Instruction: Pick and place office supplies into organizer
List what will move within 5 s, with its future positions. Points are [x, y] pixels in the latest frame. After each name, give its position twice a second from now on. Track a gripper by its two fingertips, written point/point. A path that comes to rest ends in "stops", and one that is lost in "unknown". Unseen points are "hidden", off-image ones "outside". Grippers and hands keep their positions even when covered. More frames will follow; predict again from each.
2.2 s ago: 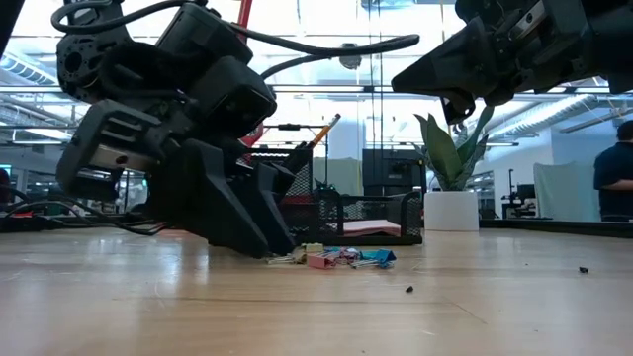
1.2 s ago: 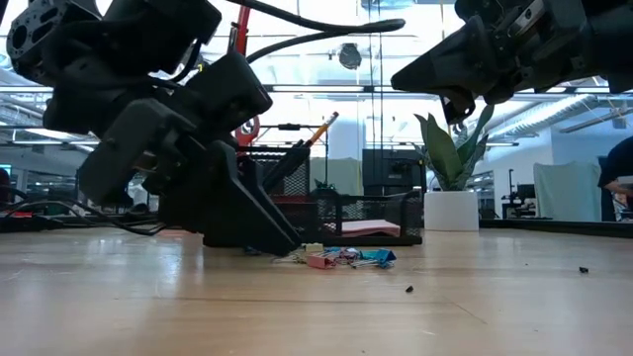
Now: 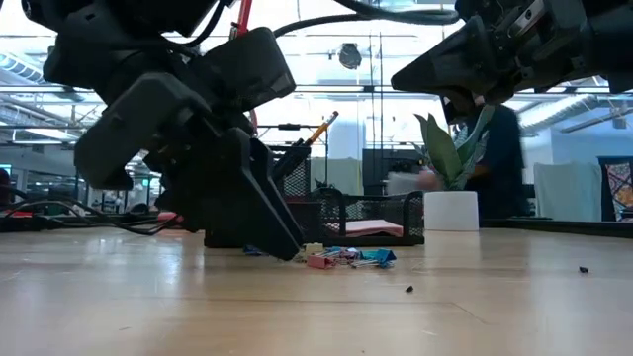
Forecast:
yellow binder clip: [296, 256] hidden hidden hidden hidden [255, 159] hidden hidden hidden hidden hidden
robot's left gripper: [301, 238]/[292, 247] [303, 248]/[295, 257] [299, 264]/[290, 276] [302, 265]/[299, 268] [288, 148]/[285, 148] [264, 176]/[261, 179] [268, 201]/[266, 205] [260, 202]/[257, 214] [258, 121]/[245, 131] [137, 101]/[134, 101] [113, 113]/[108, 112]
robot's right gripper: [384, 100]/[384, 101] [384, 100]/[384, 101] [384, 100]/[384, 101] [384, 100]/[384, 101] [384, 101]/[384, 101] [384, 100]/[384, 101] [384, 101]/[384, 101] [384, 101]/[384, 101] [385, 104]/[385, 105] [394, 96]/[394, 96] [367, 143]/[359, 161]

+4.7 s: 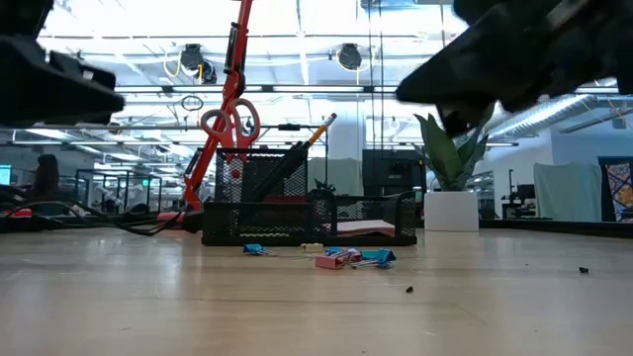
pink binder clip: [329, 261] [329, 261] [329, 261] [329, 261] [329, 261] [326, 262] [321, 263] [319, 263] [296, 266] [277, 265] [274, 265]
pink binder clip: [351, 255] [351, 255] [351, 255] [351, 255] [351, 255] [343, 256] [333, 257] [329, 257] [292, 258] [271, 259] [268, 259]
teal binder clip: [371, 257] [371, 257] [371, 257] [371, 257] [371, 257] [363, 257] [353, 257] [349, 257] [316, 260] [308, 258] [308, 257]
blue binder clip: [383, 258] [383, 258] [383, 258] [383, 258] [383, 258] [374, 259] [364, 261] [360, 261] [352, 263] [385, 259] [394, 258]
robot's left gripper: [117, 98]/[116, 97] [113, 126]/[107, 125] [128, 128]/[123, 127] [128, 129]/[123, 128] [128, 130]/[123, 129] [128, 130]/[123, 129] [127, 138]/[122, 137] [127, 138]/[122, 137] [127, 138]/[122, 138] [126, 139]/[122, 138] [125, 144]/[120, 144]
robot's right gripper: [388, 110]/[384, 115] [363, 179]/[350, 194] [375, 230]/[365, 228] [374, 239]/[367, 234] [353, 217]/[353, 217] [361, 238]/[360, 234] [358, 294]/[354, 284] [363, 309]/[359, 298] [366, 354]/[366, 346] [342, 239]/[343, 238] [386, 264]/[362, 242]

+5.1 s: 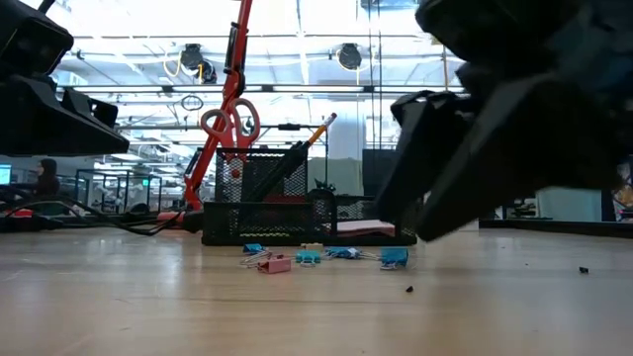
blue binder clip: [394, 258] [394, 258] [394, 258] [394, 258] [397, 259] [396, 251] hidden hidden [258, 187] [259, 188] [265, 200]
robot's left gripper: [125, 145]/[120, 144] [125, 145]/[120, 145] [133, 149]/[129, 149] [139, 154]/[135, 154] [139, 154]/[135, 154] [139, 154]/[135, 154] [137, 161]/[133, 160] stops
robot's right gripper: [391, 254]/[363, 235] [396, 231]/[352, 224] [390, 260]/[341, 248] [410, 309]/[358, 290] [419, 325]/[381, 310] [390, 300]/[379, 297] [316, 178]/[312, 178] [259, 131]/[261, 132] [258, 185]/[262, 185] [263, 194]/[266, 193] [262, 197]/[270, 196]

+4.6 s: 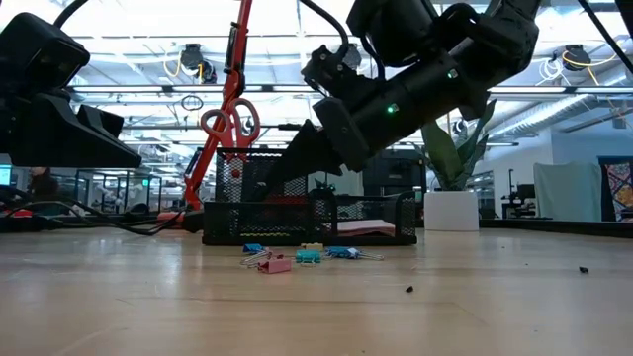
blue binder clip: [259, 189] [266, 202] [273, 216] [280, 229] stops
robot's right gripper: [263, 194]/[267, 193] [260, 195]/[269, 194] [260, 76]/[264, 82] [306, 141]/[306, 142] [324, 198]/[327, 202] [339, 240]/[347, 238] [340, 274]/[350, 269] [334, 276]/[345, 271] [343, 314]/[353, 304] [353, 312]/[362, 302] [367, 322]/[373, 314]

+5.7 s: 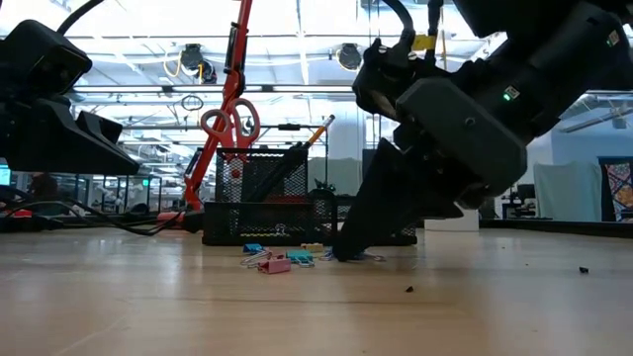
blue binder clip: [358, 255] [362, 255] hidden hidden hidden [255, 142] [257, 172] hidden hidden hidden hidden
robot's right gripper: [389, 338]/[390, 326] [404, 338]/[405, 327] [403, 335]/[403, 330] [360, 218]/[360, 218] [290, 129]/[292, 132] [251, 150]/[255, 151] [250, 190]/[253, 189] [254, 204]/[258, 203] [255, 211]/[260, 210] [252, 205]/[261, 204] [288, 63]/[288, 64]

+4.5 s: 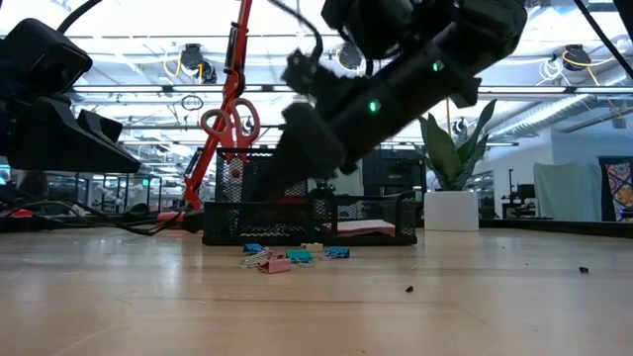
blue binder clip: [280, 229] [280, 229] [280, 229] [280, 229] [280, 229] [266, 229] stops
robot's left gripper: [137, 166]/[133, 166] [136, 168]/[132, 168] [136, 168]/[132, 168] [136, 168]/[132, 168] [137, 166]/[134, 166] [137, 168]/[133, 168] [128, 170]/[123, 170] [123, 145]/[117, 145] [149, 69]/[144, 70] outside outside
robot's right gripper: [252, 205]/[261, 204] [288, 63]/[288, 64] [356, 141]/[356, 141] [370, 190]/[370, 190] [367, 217]/[367, 217] [364, 225]/[364, 225] [369, 160]/[369, 160] [412, 101]/[412, 101] [458, 112]/[458, 112] [477, 69]/[477, 69] [499, 89]/[499, 89]

